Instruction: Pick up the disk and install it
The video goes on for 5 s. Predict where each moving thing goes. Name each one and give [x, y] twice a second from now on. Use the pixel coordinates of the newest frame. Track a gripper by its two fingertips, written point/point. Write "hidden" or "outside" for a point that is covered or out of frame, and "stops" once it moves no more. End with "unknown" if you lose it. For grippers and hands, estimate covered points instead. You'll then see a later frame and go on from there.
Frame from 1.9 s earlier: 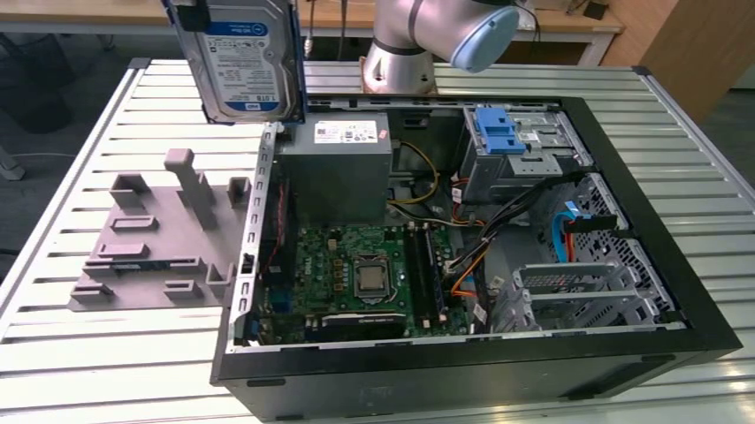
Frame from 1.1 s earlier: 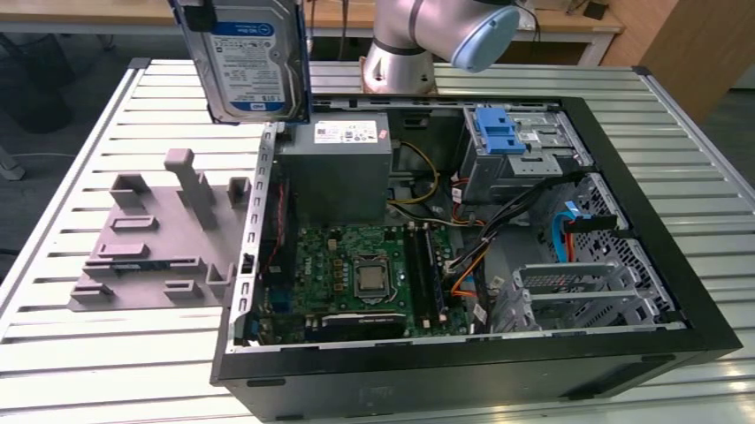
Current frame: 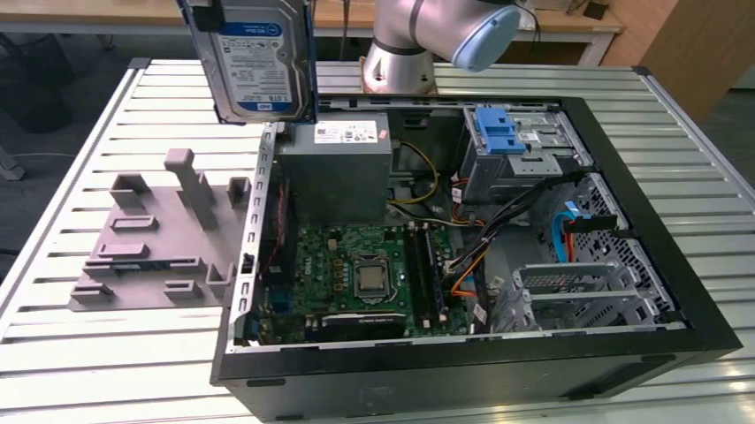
hard disk in blue caddy: [256, 54] [272, 55] [286, 58] [295, 64] [304, 69] [313, 75] [321, 83] [322, 95] [333, 101] [346, 103] [359, 99]
gripper: [221, 17]/[215, 31] [237, 18]/[232, 32] [254, 19]/[250, 33] [256, 25]/[252, 40] [255, 35]/[250, 51] [273, 40]/[269, 56] [289, 45]/[286, 61] [288, 59]/[286, 76] [293, 67]/[290, 85] [316, 68]/[315, 86] [336, 68]/[335, 86]

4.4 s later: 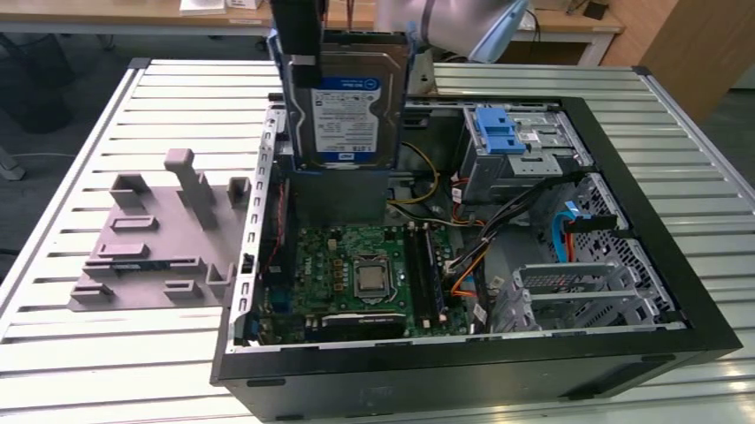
hard disk in blue caddy: [343, 104] [357, 100] [370, 96] [376, 98] [381, 104] [402, 105] [426, 106] [443, 106] [447, 107] stops
gripper: [311, 68]/[310, 86] [334, 68]/[333, 86] [340, 62]/[340, 79] [341, 60]/[340, 78] [342, 68]/[342, 87] [363, 69]/[364, 87] [390, 69]/[392, 88] [409, 69]/[412, 88] stops

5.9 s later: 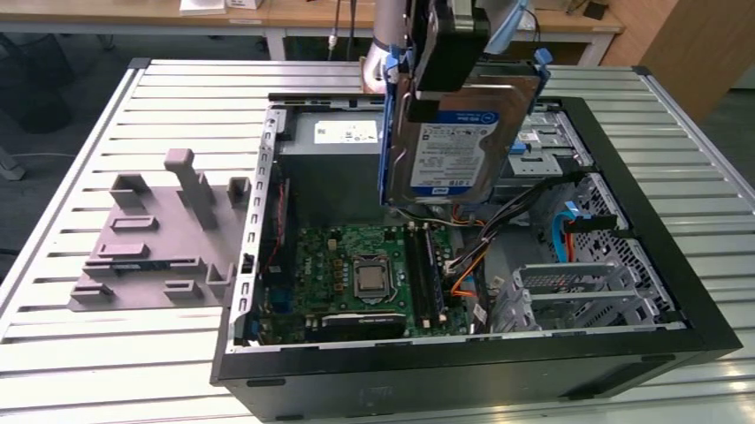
hard disk in blue caddy: [457, 137] [465, 145] [475, 152] [484, 155] [491, 162] [498, 170] [504, 178] [511, 186] [520, 190] [528, 196] [536, 202]
gripper: [416, 94]/[420, 116] [419, 107]/[423, 130] [435, 110]/[440, 133] [444, 112]/[450, 136] [447, 121]/[453, 145] [450, 130]/[457, 156] [462, 134]/[469, 159] [467, 145]/[474, 172] [476, 149]/[484, 176] [489, 151]/[498, 178] [492, 162]/[501, 191]

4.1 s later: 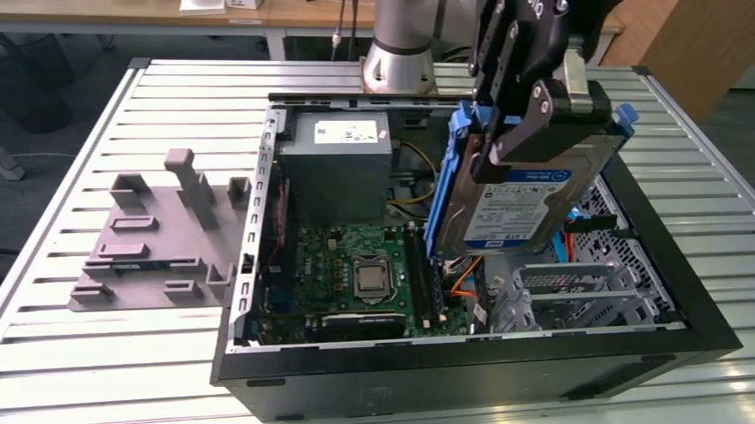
hard disk in blue caddy: [521, 191] [530, 197] [538, 204] [547, 212] [566, 213] [578, 215] [581, 217] [587, 219] [603, 221] [621, 223] [622, 223]
gripper: [479, 149]/[487, 176] [489, 152]/[498, 180] [493, 164]/[502, 193] [502, 171]/[511, 200] [523, 173]/[535, 201] [540, 174]/[552, 202] [540, 174]/[553, 203] [546, 180]/[558, 210] [565, 182]/[578, 211] [582, 183]/[597, 212] [585, 183]/[600, 212]

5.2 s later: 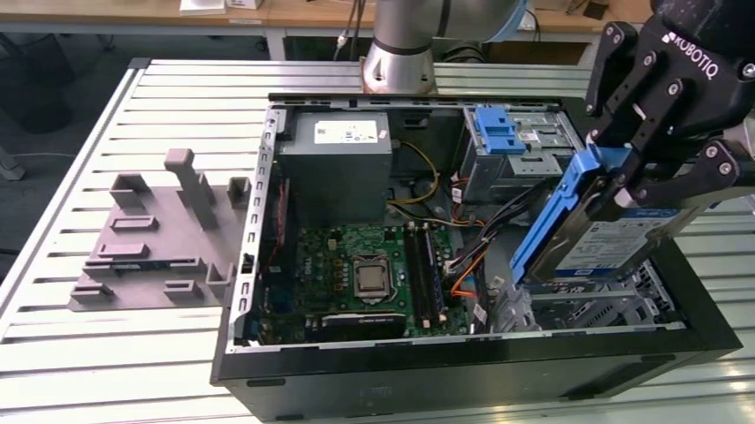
hard disk in blue caddy: [623, 223] [630, 223] [635, 225] [634, 227] [634, 228] [634, 230] [631, 233] [629, 235] [626, 237] [620, 241] [616, 244]
gripper: [586, 183]/[601, 212] [595, 184]/[610, 213] [599, 187]/[615, 215] [599, 188]/[614, 217] [600, 189]/[615, 218] [602, 191]/[617, 219] [598, 194]/[613, 222] [597, 196]/[611, 224] [595, 198]/[609, 226] [592, 202]/[606, 230] [589, 206]/[603, 234]

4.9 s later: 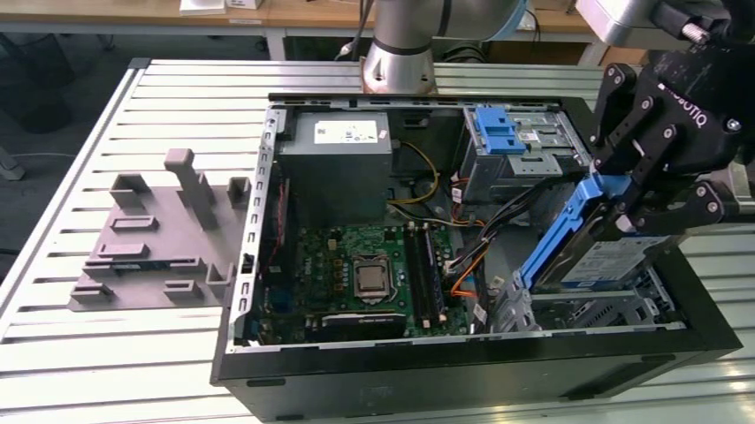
hard disk in blue caddy: [617, 244] [614, 246] [612, 249] [609, 252] [606, 255] [604, 258] [601, 261] [599, 264] [596, 269] [593, 271] [590, 274]
gripper: [590, 205]/[604, 233] [587, 209]/[601, 236] [585, 212]/[598, 240] [583, 215]/[596, 242] [580, 218]/[593, 245] [578, 222]/[590, 249] [575, 225]/[587, 252] [573, 229]/[584, 256] [570, 232]/[582, 259] [567, 236]/[579, 262] [565, 240]/[576, 266]

